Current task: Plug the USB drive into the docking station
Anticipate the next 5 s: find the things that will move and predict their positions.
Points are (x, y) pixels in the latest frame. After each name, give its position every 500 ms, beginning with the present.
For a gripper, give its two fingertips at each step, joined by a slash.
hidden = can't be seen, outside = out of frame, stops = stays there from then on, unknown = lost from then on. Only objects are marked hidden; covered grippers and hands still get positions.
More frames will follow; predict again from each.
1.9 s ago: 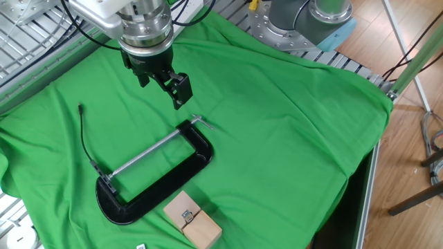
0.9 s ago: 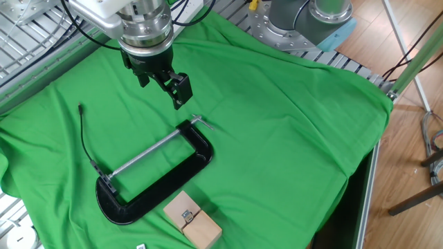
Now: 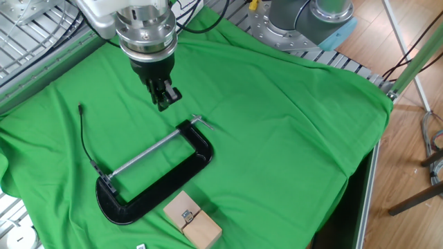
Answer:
gripper: (161, 105)/(161, 105) (160, 104)/(160, 104) (161, 107)/(161, 106) (168, 113)/(168, 113) (179, 117)/(179, 116) (178, 110)/(177, 110) (173, 120)/(170, 118) (175, 150)/(173, 148) (173, 162)/(172, 161) (176, 169)/(175, 168) (189, 196)/(175, 186)

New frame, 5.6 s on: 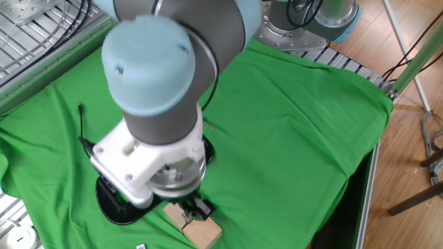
gripper: (192, 211)/(178, 199) (193, 221)/(181, 208) (189, 221)/(178, 210) (190, 221)/(179, 209) (192, 220)/(182, 210) (195, 222)/(186, 211) stops

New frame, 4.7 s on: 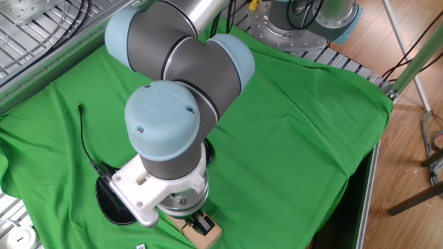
gripper: (195, 224)/(186, 214) (194, 225)/(185, 215) (194, 225)/(186, 216) (195, 224)/(187, 215) (195, 223)/(188, 215) (192, 220)/(190, 218) (191, 219)/(190, 218) (192, 216)/(191, 215) (183, 202)/(182, 202) (167, 188)/(166, 188) (164, 184)/(163, 184)

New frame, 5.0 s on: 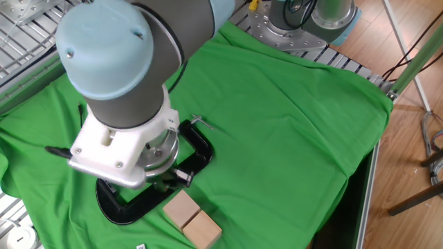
small silver and black USB drive: (161, 189) (134, 178) (130, 178) (132, 178) (128, 172) (121, 170) (109, 169) (96, 169) (93, 172) stops
gripper: (164, 185)/(163, 185) (138, 176)/(137, 176) (117, 173)/(116, 173) (135, 176)/(134, 176) (131, 169)/(130, 169) (121, 170)/(120, 170) (116, 168)/(115, 168) (97, 166)/(97, 167) (96, 172)/(95, 173) stops

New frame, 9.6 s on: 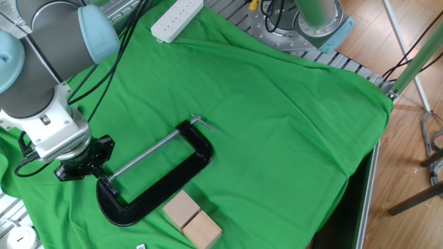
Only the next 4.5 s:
small silver and black USB drive: (99, 174) (98, 174) (98, 175) (97, 175) (95, 172) (93, 170) stops
gripper: (103, 174)/(102, 174) (101, 174)/(101, 175) (100, 175)/(99, 175) (100, 175)/(99, 176) (107, 170)/(90, 181) (109, 171)/(91, 183) (98, 168)/(82, 178) (83, 160)/(75, 164) (74, 151)/(73, 151) (71, 154)/(71, 154)

